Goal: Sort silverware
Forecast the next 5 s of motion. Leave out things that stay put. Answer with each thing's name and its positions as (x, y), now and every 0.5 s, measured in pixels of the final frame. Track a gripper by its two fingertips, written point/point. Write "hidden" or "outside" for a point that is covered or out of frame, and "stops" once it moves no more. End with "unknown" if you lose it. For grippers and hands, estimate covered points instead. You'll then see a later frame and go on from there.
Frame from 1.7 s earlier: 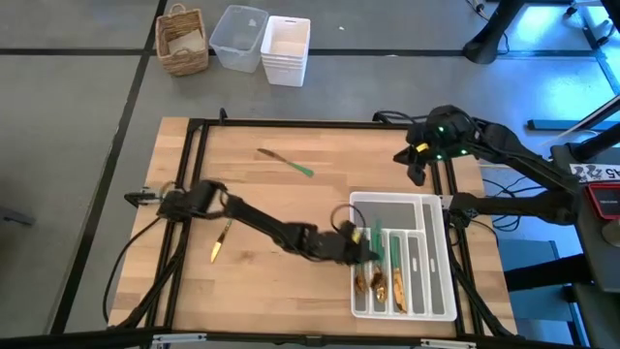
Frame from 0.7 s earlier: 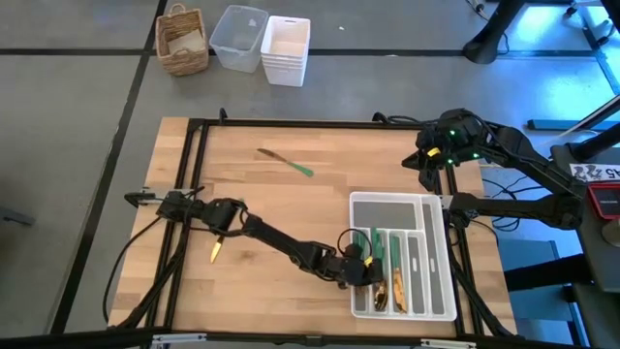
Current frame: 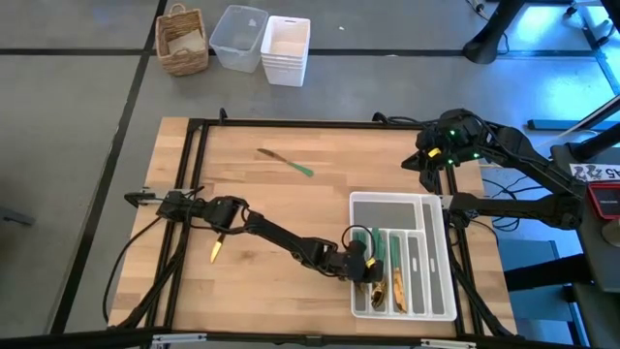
white cutlery tray: (400, 255) (401, 255) (402, 255) (402, 255) (402, 255) (402, 255) (402, 256) (404, 269) stops
green-handled gold spoon: (376, 267) (378, 266) (380, 266) (380, 266) (380, 266) (380, 266) (380, 267) (382, 280) stops
robot's left gripper: (382, 275)/(383, 275) (380, 272)/(385, 271) (391, 262)/(396, 263) (346, 213)/(352, 216) (300, 174)/(306, 178) (300, 180)/(305, 184) (300, 183)/(305, 187) (301, 184)/(305, 188) (285, 177)/(289, 181) (251, 202)/(255, 207) (234, 219)/(239, 222)
robot's right gripper: (402, 166)/(403, 164) (403, 173)/(403, 171) (396, 197)/(396, 195) (385, 197)/(385, 195) (374, 201)/(374, 200) (371, 214)/(371, 212) (372, 231)/(372, 229) (367, 235)/(367, 233) (354, 220)/(355, 218) (348, 211)/(349, 209) (347, 206)/(347, 204)

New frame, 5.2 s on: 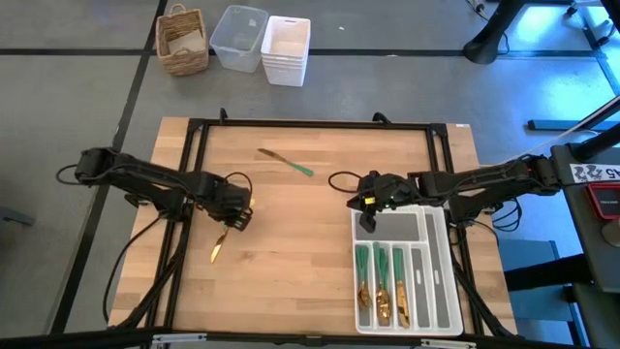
green-handled gold knife: (227, 230) (227, 230) (227, 230) (227, 230) (233, 232) (260, 226) (288, 215) (309, 210) (321, 211) (326, 212) (330, 213)
robot's left gripper: (229, 220)/(235, 223) (227, 222)/(233, 225) (226, 223)/(231, 226) (228, 225)/(234, 227) (232, 226)/(233, 227) (260, 228)/(262, 228) (292, 213)/(293, 213) (310, 204)/(311, 204) (326, 206)/(327, 207) (331, 207)/(332, 207) (331, 207)/(332, 207)
robot's right gripper: (347, 205)/(347, 203) (347, 206)/(347, 204) (347, 206)/(347, 204) (347, 206)/(347, 204) (347, 207)/(347, 205) (347, 207)/(347, 205) (343, 205)/(344, 203) (331, 198)/(332, 196) (327, 199)/(330, 195) (327, 196)/(330, 191) (321, 196)/(324, 192)

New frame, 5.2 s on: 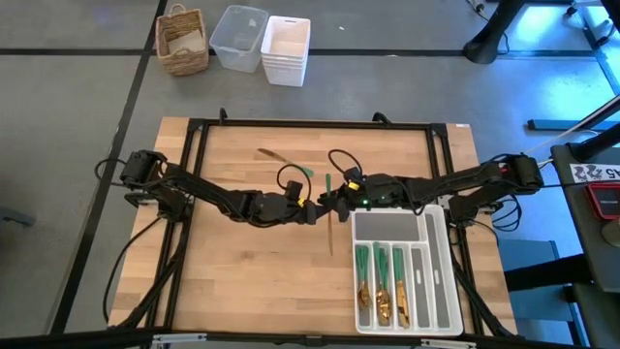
green-handled gold knife: (329, 214) (334, 216) (349, 212) (375, 257) (405, 287) stops
robot's left gripper: (330, 208)/(331, 208) (331, 210)/(332, 211) (331, 220)/(332, 222) (321, 214)/(322, 216) (316, 214)/(317, 217) (316, 214)/(317, 217) (317, 209)/(318, 211) (316, 197)/(317, 199) (311, 168)/(312, 170) (294, 160)/(296, 165) (291, 161)/(293, 166)
robot's right gripper: (318, 200)/(320, 196) (319, 199)/(319, 199) (333, 200)/(333, 199) (358, 238)/(358, 238) (391, 269)/(391, 269) (395, 269)/(396, 269) (393, 271)/(397, 270) (399, 278)/(405, 277) (405, 238)/(411, 237) (414, 184)/(420, 180) (401, 168)/(405, 163)

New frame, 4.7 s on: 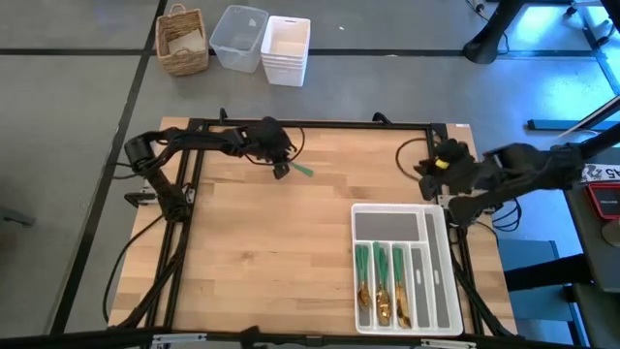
green-handled gold knife: (286, 162) (286, 162) (284, 167) (280, 177) (280, 183) (283, 193) (292, 207) (305, 206) (314, 205) stops
robot's left gripper: (289, 156)/(292, 161) (292, 159)/(294, 164) (282, 166)/(283, 171) (279, 184)/(280, 188) (280, 189)/(280, 190) (282, 198)/(283, 199) (291, 207)/(292, 208) (309, 207)/(309, 207) (320, 203)/(321, 203) stops
robot's right gripper: (414, 170)/(419, 165) (394, 167)/(397, 161) (375, 174)/(379, 169) (357, 183)/(361, 178) (353, 180)/(356, 175) (352, 183)/(355, 177) (353, 183)/(356, 178) (345, 189)/(346, 182) (335, 197)/(334, 189) (332, 202)/(330, 195) (328, 204)/(326, 197)

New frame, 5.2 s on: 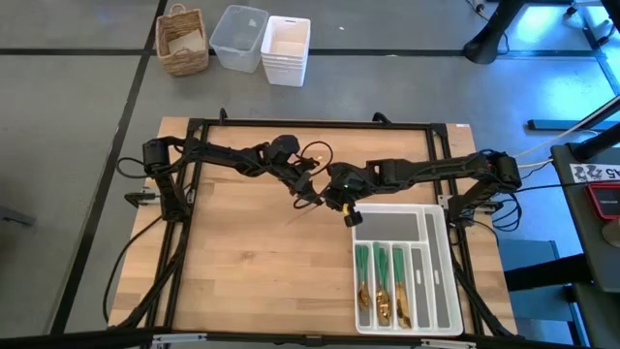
green-handled gold knife: (315, 207) (326, 203) (364, 234) (397, 270) (408, 288) stops
robot's left gripper: (322, 205)/(322, 205) (322, 204)/(322, 205) (322, 200)/(321, 201) (334, 211)/(336, 213) (332, 229)/(335, 232) (331, 234)/(334, 237) (332, 234)/(334, 237) (312, 202)/(312, 207) (262, 180)/(262, 186) (259, 180)/(259, 185) (250, 176)/(250, 181)
robot's right gripper: (327, 203)/(325, 198) (333, 203)/(333, 202) (361, 226)/(360, 225) (403, 262)/(402, 261) (406, 277)/(404, 277) (404, 268)/(402, 268) (398, 263)/(395, 262) (378, 254)/(376, 250) (371, 240)/(371, 236) stops

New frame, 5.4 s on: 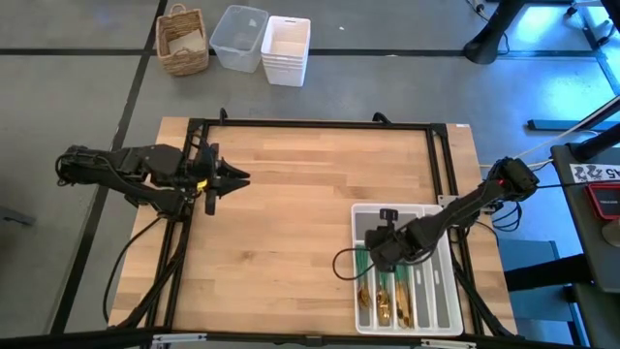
robot's left gripper: (250, 176)/(250, 181) (248, 176)/(248, 181) (236, 169)/(236, 175) (221, 170)/(220, 175) (226, 172)/(225, 177) (235, 179)/(235, 184) (241, 183)/(241, 188) stops
robot's right gripper: (373, 241)/(373, 238) (375, 246)/(375, 243) (374, 249)/(374, 245) (396, 193)/(397, 189) (424, 168)/(425, 165) (416, 185)/(416, 182) (396, 196)/(396, 194) (393, 184)/(393, 182) (392, 176)/(393, 173) stops

